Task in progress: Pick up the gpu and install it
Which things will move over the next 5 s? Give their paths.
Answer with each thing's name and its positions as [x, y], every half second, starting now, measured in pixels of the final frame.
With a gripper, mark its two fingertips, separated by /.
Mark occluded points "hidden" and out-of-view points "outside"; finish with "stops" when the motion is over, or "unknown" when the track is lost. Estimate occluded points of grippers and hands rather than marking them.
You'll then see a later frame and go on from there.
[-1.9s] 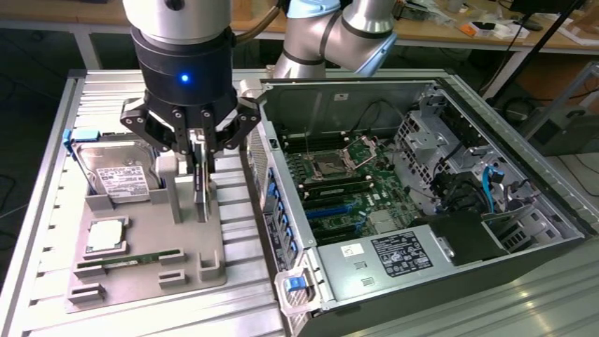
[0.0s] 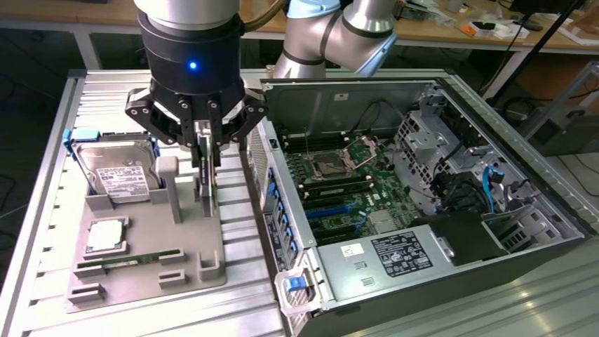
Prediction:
graphics card: [207, 169] [209, 169] [211, 168] [214, 168] [218, 167] [221, 166] [224, 165] [224, 162] [225, 159] [225, 156] [225, 153]
gripper: [214, 160]/[199, 161] [216, 160]/[201, 161] [220, 159]/[205, 160] [223, 159]/[208, 160] [226, 159]/[211, 160] [230, 158]/[215, 159] [231, 158]/[216, 158] [231, 155]/[216, 155] [232, 151]/[216, 152] [232, 148]/[216, 149] [232, 145]/[216, 146]

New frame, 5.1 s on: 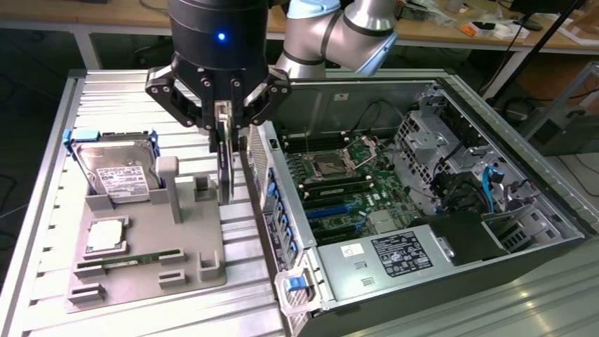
graphics card: [226, 153] [227, 151] [228, 150] [230, 148] [233, 148] [237, 147] [242, 146] [246, 146] [250, 146] [254, 146] [257, 145]
gripper: [232, 144]/[216, 145] [232, 141]/[216, 142] [232, 141]/[216, 142] [235, 141]/[220, 141] [240, 140]/[224, 141] [244, 140]/[229, 141] [248, 140]/[233, 140] [252, 139]/[237, 140] [255, 139]/[240, 140] [259, 139]/[245, 139] [263, 139]/[248, 139]

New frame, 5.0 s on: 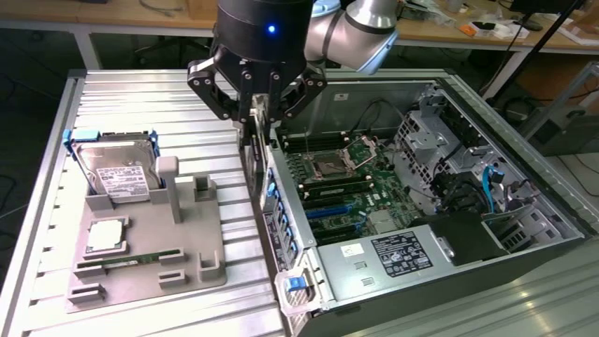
graphics card: [257, 145] [261, 145] [264, 145] [268, 144] [271, 144] [275, 144] [278, 144] [282, 143] [285, 143] [289, 143] [293, 142]
gripper: [263, 139]/[248, 139] [266, 138]/[252, 139] [270, 138]/[255, 139] [273, 138]/[258, 138] [277, 137]/[262, 138] [281, 137]/[267, 138] [284, 137]/[270, 137] [287, 137]/[273, 137] [290, 136]/[276, 137] [294, 136]/[280, 137] [297, 136]/[283, 136]

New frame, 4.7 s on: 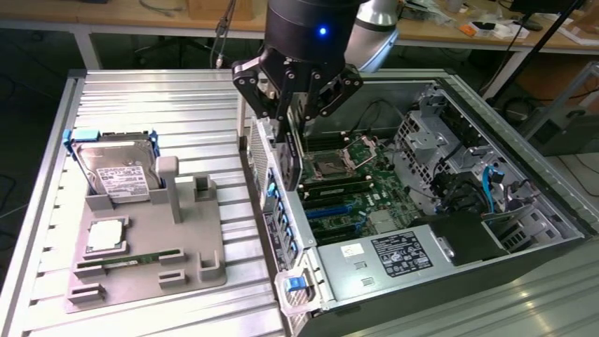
graphics card: [291, 142] [295, 142] [298, 142] [301, 141] [304, 141] [308, 141] [312, 140] [315, 140] [318, 140] [321, 139] [324, 139]
gripper: [296, 136]/[282, 136] [299, 136]/[285, 136] [302, 135]/[288, 136] [305, 135]/[292, 136] [308, 135]/[295, 135] [311, 135]/[298, 135] [315, 134]/[301, 135] [318, 134]/[304, 135] [321, 134]/[308, 134] [324, 134]/[311, 134] [327, 133]/[314, 134]

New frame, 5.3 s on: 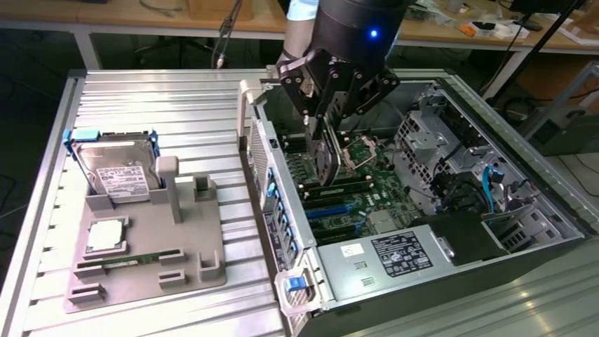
graphics card: [326, 139] [329, 139] [332, 139] [336, 139] [339, 139] [342, 138] [346, 138] [350, 137] [353, 137] [357, 137] [361, 137]
gripper: [329, 133]/[316, 134] [334, 133]/[321, 133] [336, 133]/[323, 133] [340, 132]/[327, 133] [342, 132]/[330, 133] [345, 132]/[333, 132] [349, 132]/[336, 132] [353, 131]/[340, 132] [357, 131]/[345, 131] [361, 131]/[349, 131] [365, 130]/[353, 131]

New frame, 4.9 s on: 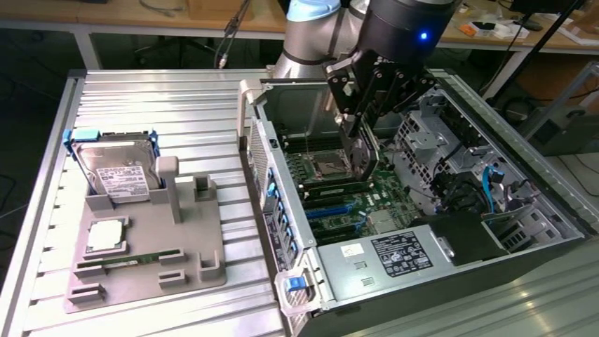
graphics card: [360, 137] [365, 136] [369, 136] [372, 136] [374, 136] [376, 135] stops
gripper: [364, 130]/[352, 131] [369, 130]/[357, 131] [374, 130]/[362, 130] [378, 129]/[367, 130] [382, 129]/[371, 129] [386, 129]/[374, 129] stops

